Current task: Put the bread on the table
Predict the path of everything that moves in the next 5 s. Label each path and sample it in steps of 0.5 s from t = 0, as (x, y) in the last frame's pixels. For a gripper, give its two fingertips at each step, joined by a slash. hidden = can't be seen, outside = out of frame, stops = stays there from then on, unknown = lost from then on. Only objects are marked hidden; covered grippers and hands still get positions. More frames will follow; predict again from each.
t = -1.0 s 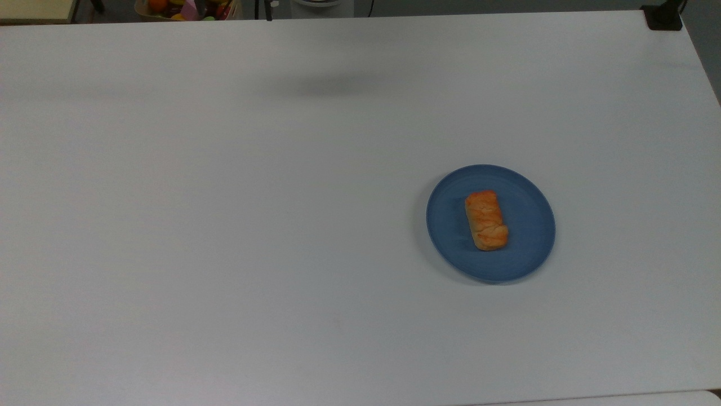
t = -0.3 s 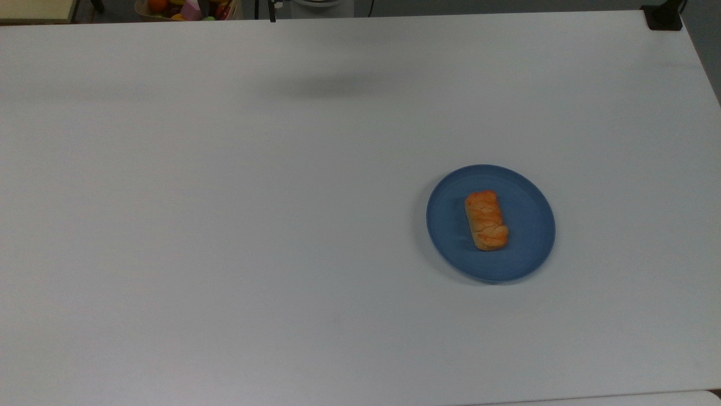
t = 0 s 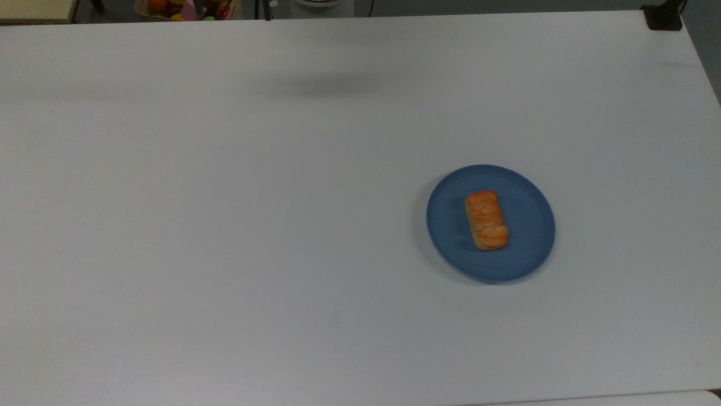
golden bread loaf: (487, 220) (487, 220) (487, 220) (487, 220) (487, 220) (487, 220) (487, 220) (487, 220) (489, 220) (494, 221) (500, 208)
gripper: (205, 10)/(267, 16) (239, 15)/(303, 19) (352, 72)/(417, 73) (445, 143)/(504, 137) (462, 189)/(514, 184) (460, 215)/(508, 213) (462, 220)/(510, 218) (463, 224)/(507, 222) (472, 224)/(505, 223) (485, 225)/(504, 224) (493, 210)/(513, 209)

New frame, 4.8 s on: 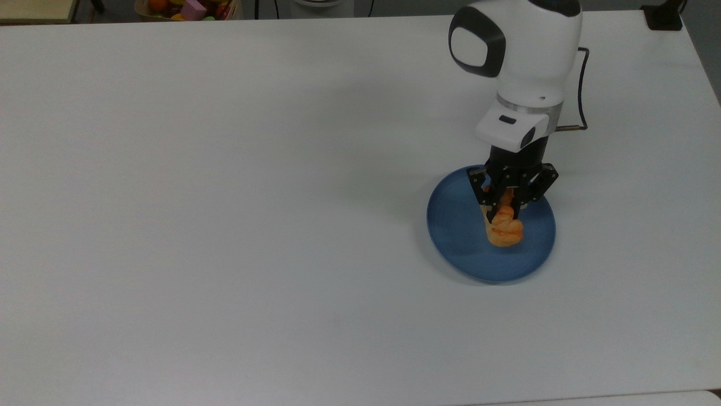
golden bread loaf: (502, 214) (496, 194) (498, 147) (492, 101) (483, 90) stops
gripper: (493, 219)/(512, 218) (489, 195)/(509, 195) (489, 154)/(509, 154) (487, 96)/(504, 95) (477, 90)/(494, 90) (468, 93)/(496, 95) (467, 89)/(510, 92) (465, 81)/(512, 86) (401, 72)/(458, 77) (297, 29)/(359, 31) (216, 8)/(278, 13)

